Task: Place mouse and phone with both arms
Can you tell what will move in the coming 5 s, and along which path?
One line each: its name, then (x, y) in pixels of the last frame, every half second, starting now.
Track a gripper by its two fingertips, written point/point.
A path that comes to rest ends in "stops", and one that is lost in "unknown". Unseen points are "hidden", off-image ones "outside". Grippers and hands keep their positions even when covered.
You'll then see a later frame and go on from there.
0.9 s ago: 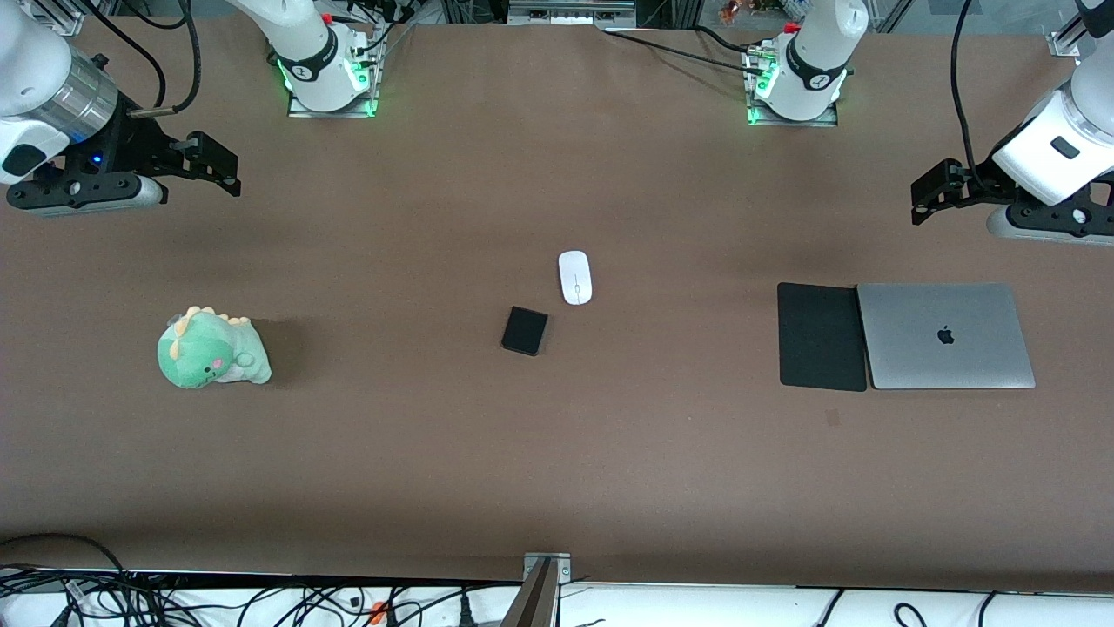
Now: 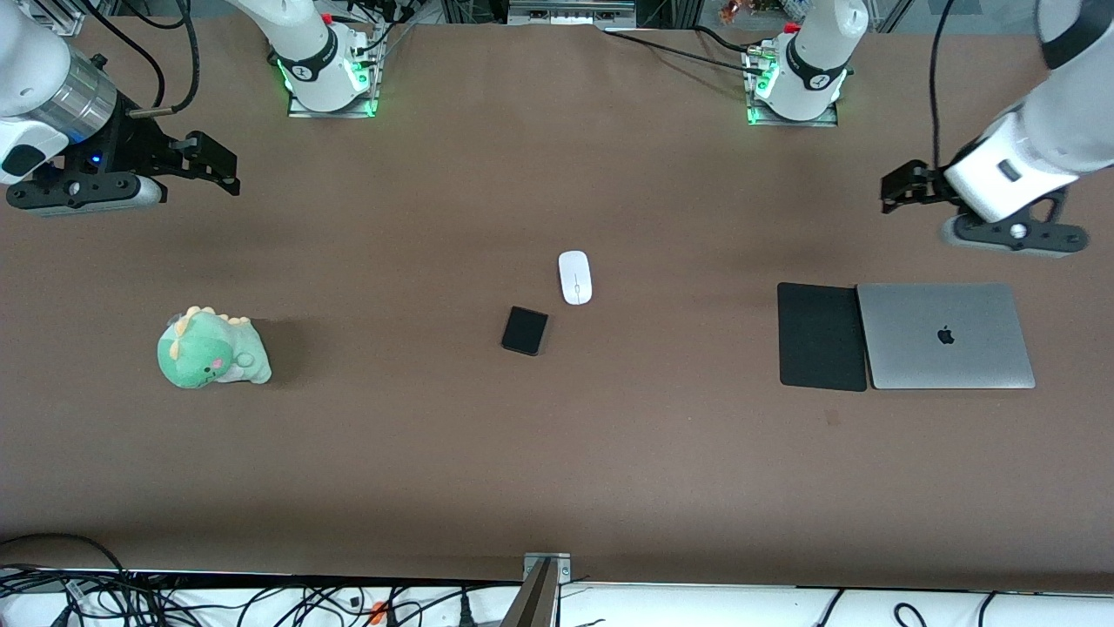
white computer mouse: (574, 277) (574, 277) (574, 277) hidden hidden hidden hidden (822, 322) (823, 339) stops
robot's left gripper: (887, 207)/(956, 215) (751, 250)/(806, 268) (625, 282)/(676, 293) (556, 283)/(600, 290) (550, 274)/(593, 279) (570, 277)/(597, 279) (706, 286)/(740, 285) (821, 334)/(853, 339) (807, 337)/(845, 345) (820, 339)/(871, 352) (896, 288)/(965, 304)
robot's right gripper: (169, 197)/(235, 191) (169, 198)/(235, 191) (175, 203)/(240, 197) (210, 239)/(270, 234) (256, 281)/(313, 274) (298, 305)/(351, 301) (383, 314)/(431, 322) (471, 314)/(515, 328) (507, 318)/(548, 331) stops

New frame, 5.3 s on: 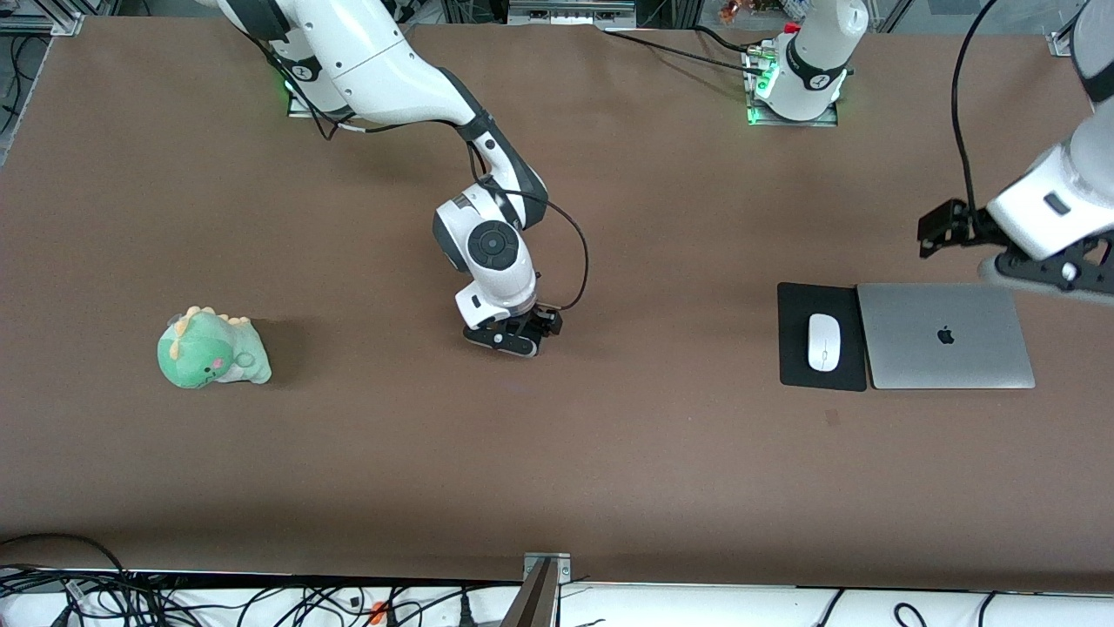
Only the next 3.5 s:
small black phone: (524, 331) (511, 336) (444, 351) (363, 364) (346, 363) (330, 363) stops
robot's left gripper: (924, 251)/(999, 264) (923, 219)/(996, 229) (918, 220)/(990, 231) stops
robot's right gripper: (503, 320)/(544, 332) (505, 324)/(540, 333) (417, 351)/(457, 352) (327, 357)/(366, 354) (303, 358)/(341, 355) (298, 359)/(344, 356) (267, 311)/(322, 306) (173, 207)/(235, 202)

